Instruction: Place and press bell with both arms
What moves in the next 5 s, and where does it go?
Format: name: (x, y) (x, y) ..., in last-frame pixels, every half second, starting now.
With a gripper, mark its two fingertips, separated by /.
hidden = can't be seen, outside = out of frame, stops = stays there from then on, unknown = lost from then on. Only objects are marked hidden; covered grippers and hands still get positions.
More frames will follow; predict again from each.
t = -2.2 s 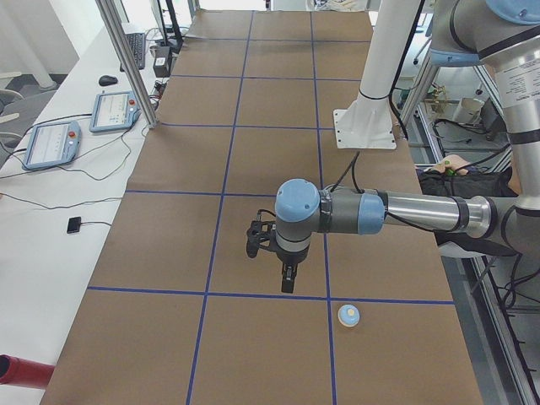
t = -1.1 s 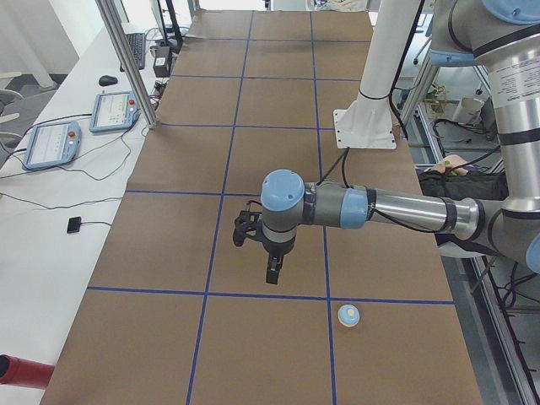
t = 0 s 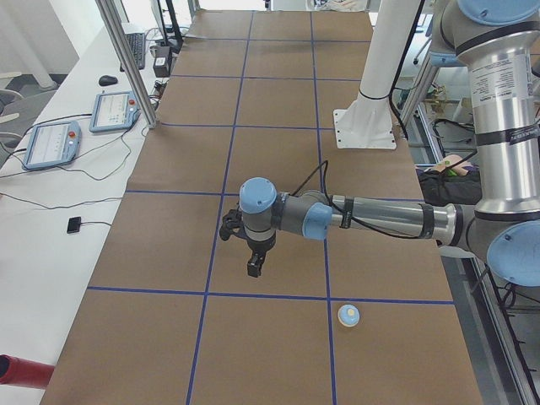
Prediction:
robot's left gripper: (256, 274)/(267, 248) (290, 293)/(298, 268) (325, 315)/(332, 289) (340, 325)/(345, 299) (344, 325)/(350, 299) (347, 327)/(353, 301) (348, 327)/(354, 301) (348, 328)/(354, 302) (349, 328)/(355, 305) stops

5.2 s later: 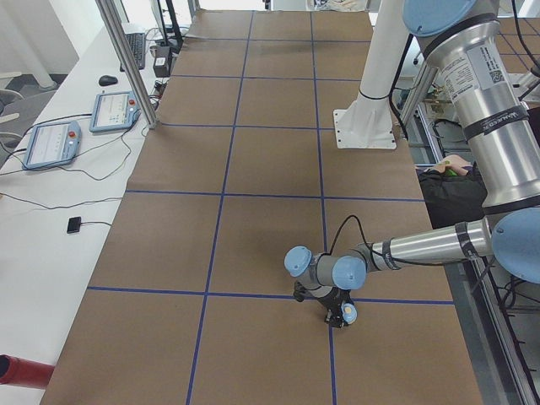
small blue call bell: (347, 313) (331, 279) (316, 246) (300, 211) (282, 171) (267, 137) (261, 132) (256, 127) stops
robot's left gripper: (347, 325)/(352, 306) (342, 310)/(348, 292) (330, 272)/(336, 256) (298, 222)/(304, 208) (274, 173)/(279, 160) (265, 140)/(267, 130) (254, 129)/(255, 120) (254, 130)/(254, 121) (256, 131)/(256, 122) (253, 129)/(254, 116) (229, 125)/(230, 110)
robot's right gripper: (268, 15)/(266, 8) (268, 14)/(265, 8) (268, 14)/(265, 8) (268, 14)/(265, 8) (267, 14)/(264, 8) (264, 14)/(261, 7) (263, 15)/(259, 9) (263, 16)/(259, 9) (263, 16)/(259, 9) (262, 17)/(259, 11) (258, 19)/(253, 12)

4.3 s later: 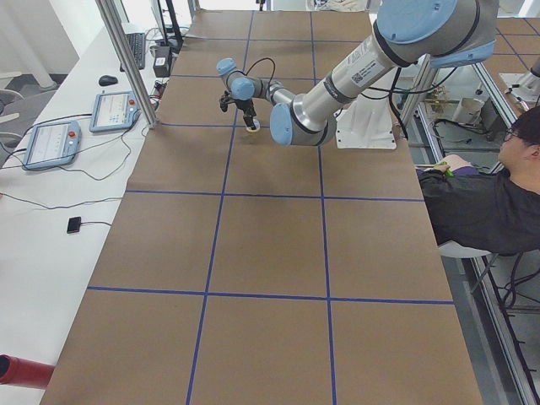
robot's left gripper: (255, 130)/(256, 118) (239, 126)/(240, 112) (216, 130)/(219, 114) (209, 154)/(218, 139) (211, 204)/(227, 187) (229, 268)/(244, 245) (263, 292)/(272, 263) stops
robot's right gripper: (262, 16)/(259, 10) (260, 18)/(256, 11) (252, 26)/(247, 19) (245, 38)/(240, 32) (242, 51)/(239, 46) (244, 71)/(242, 64) (245, 95)/(244, 85) (244, 114)/(244, 107) (249, 118)/(249, 118) (251, 120)/(251, 120) (252, 122)/(252, 122)

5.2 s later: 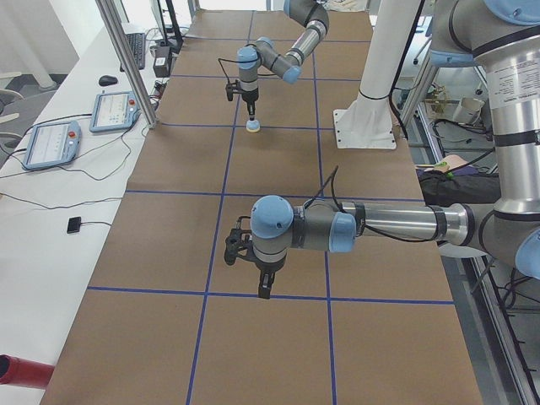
robot's left gripper: (266, 292)/(272, 262) (267, 292)/(273, 262) (267, 293)/(273, 262) (267, 293)/(273, 263) (267, 291)/(273, 261) (267, 289)/(272, 259) (269, 290)/(274, 260) (269, 293)/(274, 263) (271, 295)/(275, 265) (280, 302)/(283, 271) (280, 302)/(283, 271)
robot's right gripper: (253, 122)/(253, 122) (253, 123)/(253, 123) (250, 121)/(250, 121) (239, 112)/(239, 106) (225, 80)/(225, 70) (227, 38)/(224, 31) (244, 12)/(241, 6) (254, 5)/outside (262, 4)/outside stops

